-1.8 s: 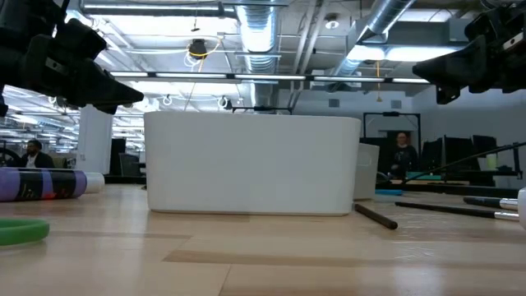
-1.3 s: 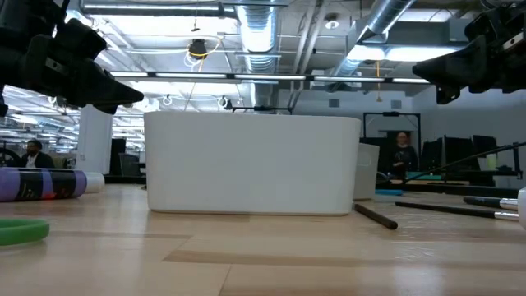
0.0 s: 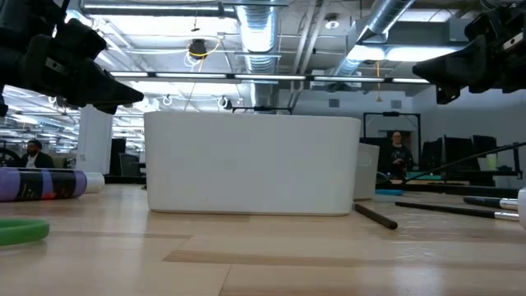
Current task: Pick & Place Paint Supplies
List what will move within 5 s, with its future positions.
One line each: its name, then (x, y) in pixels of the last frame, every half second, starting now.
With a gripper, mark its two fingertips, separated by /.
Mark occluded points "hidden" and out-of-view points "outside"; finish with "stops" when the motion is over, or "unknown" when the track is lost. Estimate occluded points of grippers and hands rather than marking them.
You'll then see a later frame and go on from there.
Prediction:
robot's left gripper: (143, 99)/(143, 99) (143, 99)/(143, 99) (143, 99)/(143, 99) (143, 99)/(143, 99) (143, 99)/(143, 99) (147, 29)/(147, 28) outside outside outside outside (170, 7)/outside
robot's right gripper: (416, 68)/(413, 71) (416, 68)/(413, 71) (416, 68)/(413, 71) (416, 68)/(413, 71) (416, 68)/(413, 71) (415, 68)/(412, 71) (423, 14)/(420, 20) outside outside outside outside

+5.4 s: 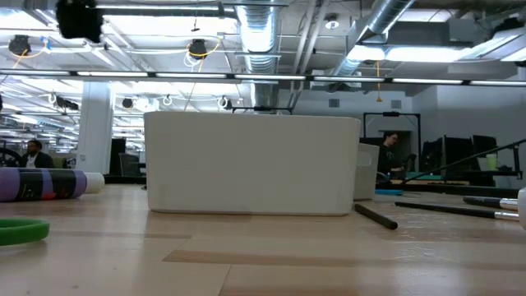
robot's left gripper: (96, 42)/(90, 9) (35, 64)/(33, 35) outside outside/(7, 191) (8, 191)/(16, 191) (34, 129)/(38, 117) (126, 5)/outside outside outside outside outside

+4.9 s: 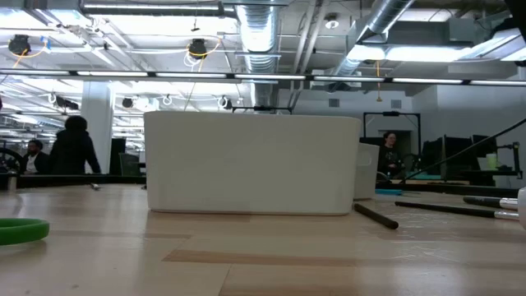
purple paint bottle: hidden hidden hidden hidden hidden hidden hidden (210, 2) (206, 70) (208, 111) hidden
robot's left gripper: outside outside outside outside outside outside outside (10, 62)/(5, 35) (34, 86)/(32, 65) (33, 90)/(30, 71) (31, 91)/(29, 72)
robot's right gripper: outside outside outside outside outside outside outside outside (211, 53)/(216, 61) (207, 97)/(213, 102) (217, 123)/(222, 126)

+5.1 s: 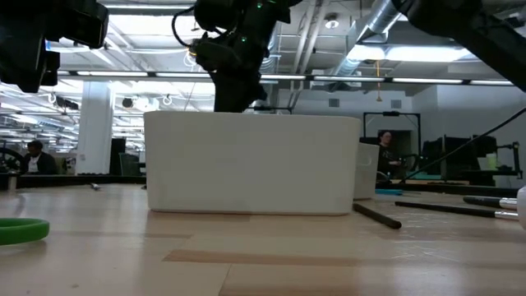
robot's left gripper: (31, 91)/(29, 72) (38, 93)/(36, 75) (43, 94)/(41, 77) (45, 94)/(44, 77) (45, 94)/(45, 76) (46, 94)/(46, 77) (47, 94)/(46, 77) (50, 94)/(50, 77) (50, 94)/(50, 77) (52, 91)/(52, 74) (47, 89)/(46, 70)
robot's right gripper: (218, 124)/(223, 127) (219, 124)/(223, 126) (219, 127)/(222, 128) (221, 128)/(224, 130) (224, 145)/(226, 145) (228, 146)/(231, 147) (226, 145)/(230, 147) (222, 142)/(230, 147) (225, 139)/(233, 146) (262, 108)/(264, 121) (288, 90)/(285, 106)

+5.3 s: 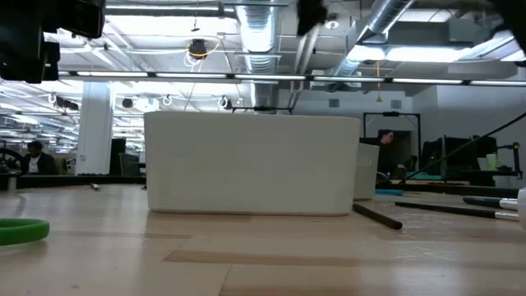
robot's left gripper: (37, 81)/(34, 61) (55, 81)/(53, 61) (58, 82)/(56, 62) (68, 84)/(67, 66) (68, 85)/(66, 67) (68, 85)/(66, 67) (68, 84)/(67, 66) (67, 83)/(65, 65) (67, 83)/(65, 65) (67, 83)/(65, 65) (79, 73)/(78, 53)
robot's right gripper: (301, 18)/(300, 34) outside/(319, 7) (278, 46)/(276, 57) (260, 76)/(262, 90) (264, 108)/(263, 115) (262, 117)/(263, 123) (254, 134)/(255, 137) (261, 151)/(261, 153) (263, 152)/(264, 154) (264, 138)/(265, 140) (268, 51)/(271, 58)

